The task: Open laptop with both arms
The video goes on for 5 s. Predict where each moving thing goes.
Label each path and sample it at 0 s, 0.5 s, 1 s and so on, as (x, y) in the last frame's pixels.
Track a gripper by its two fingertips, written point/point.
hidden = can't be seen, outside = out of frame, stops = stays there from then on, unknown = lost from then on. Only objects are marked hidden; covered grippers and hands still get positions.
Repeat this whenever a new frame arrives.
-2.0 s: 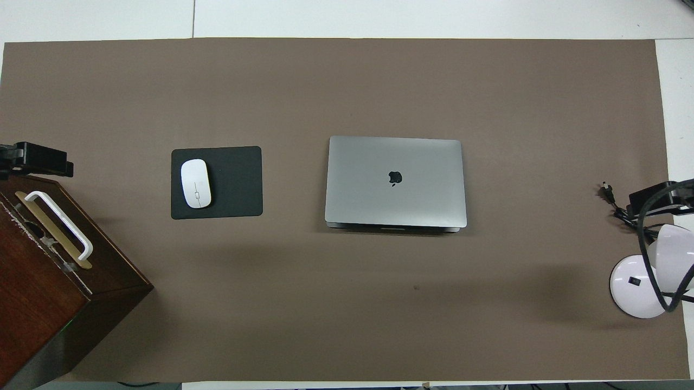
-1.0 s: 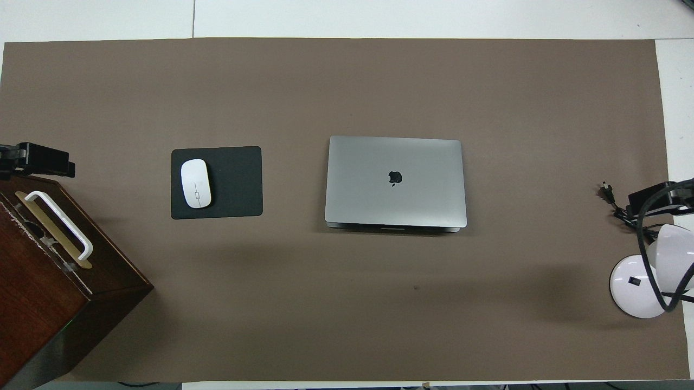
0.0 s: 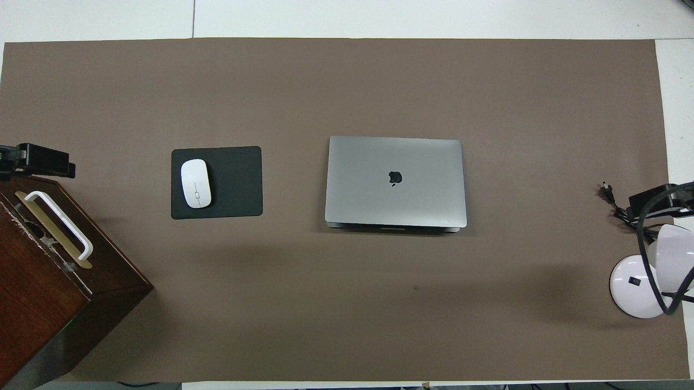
robot's left gripper: (69, 172)/(7, 176) (53, 174)/(36, 175) (36, 171)/(35, 171) (33, 150)/(33, 150) (81, 132)/(80, 132) (131, 155)/(130, 155) (165, 195)/(164, 195) (205, 212)/(205, 212) (256, 223)/(255, 223) (300, 233)/(299, 232) (314, 238)/(314, 238)
robot's right gripper: outside/(633, 216) outside/(631, 219) outside/(630, 220) outside/(629, 222) (688, 222)/(624, 224) (678, 223)/(616, 225) (600, 216)/(550, 214) (526, 229)/(484, 220) (493, 244)/(461, 223) (449, 256)/(427, 227) (419, 268)/(403, 238)

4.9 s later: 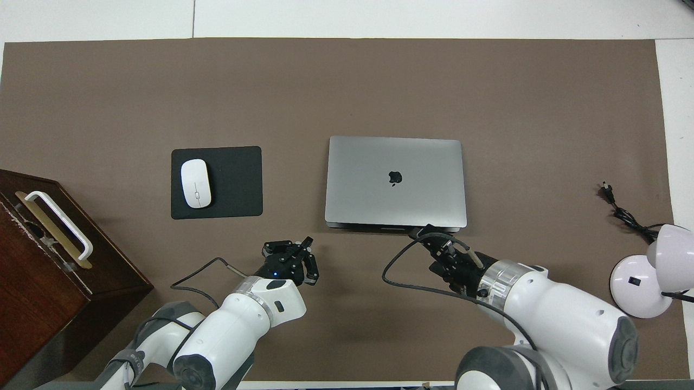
robot's left gripper: (313, 239)/(313, 239) (324, 224)/(323, 224) (328, 218)/(328, 218) (332, 218)/(332, 218) stops
robot's right gripper: (421, 268)/(404, 239) (414, 271)/(397, 242) (416, 270)/(397, 243) (418, 270)/(397, 244) (420, 259)/(399, 234) (421, 251)/(402, 225) (415, 247)/(397, 219) (405, 249)/(388, 221) (391, 262)/(373, 234) (395, 270)/(377, 243) (391, 261)/(372, 235)

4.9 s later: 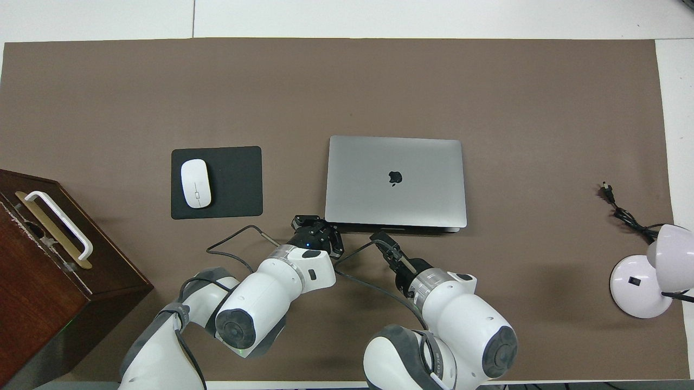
silver laptop: (396, 183) (396, 183) (396, 183) (396, 183) (397, 183) (398, 183) (397, 182) (397, 178) (397, 170) (398, 163) (398, 156)
robot's right gripper: (392, 263)/(374, 237) (385, 252)/(367, 225) (384, 231)/(368, 203) (387, 222)/(371, 193) (386, 208)/(372, 178) (381, 180)/(367, 149) (385, 153)/(367, 123) (388, 138)/(370, 107) (387, 121)/(370, 90) (385, 110)/(367, 79) (384, 107)/(366, 76)

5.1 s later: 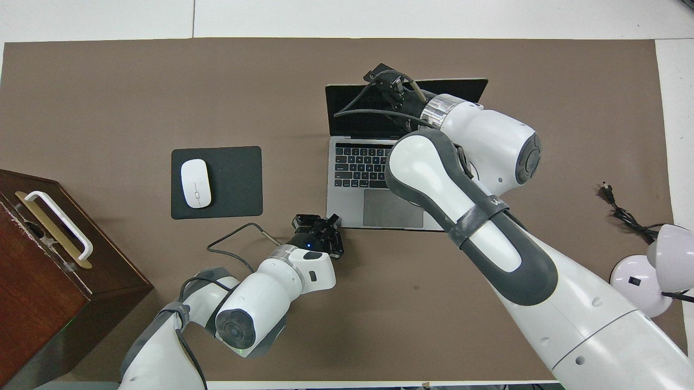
robot's left gripper: (335, 215)/(335, 215) (329, 207)/(329, 207) (320, 195)/(320, 195) (310, 185)/(309, 185) (288, 166)/(287, 166) (235, 145)/(235, 145) (168, 135)/(167, 135) (97, 135)/(97, 134) (64, 147)/(64, 146) (80, 149)/(38, 143) (75, 147)/(15, 146)
robot's right gripper: (384, 107)/(366, 75) (379, 109)/(363, 76) (377, 118)/(364, 79) (403, 154)/(370, 122) (484, 188)/(437, 168) (569, 189)/(513, 185) (675, 176)/(614, 187) outside/(642, 182) outside/(638, 181) stops

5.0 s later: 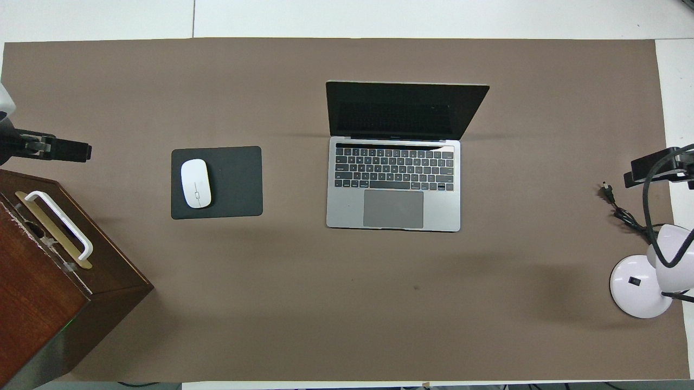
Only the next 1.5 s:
robot's left gripper: (75, 146)/(14, 146) (69, 165)/(8, 172) (77, 176)/(16, 182) (70, 175)/(9, 181)

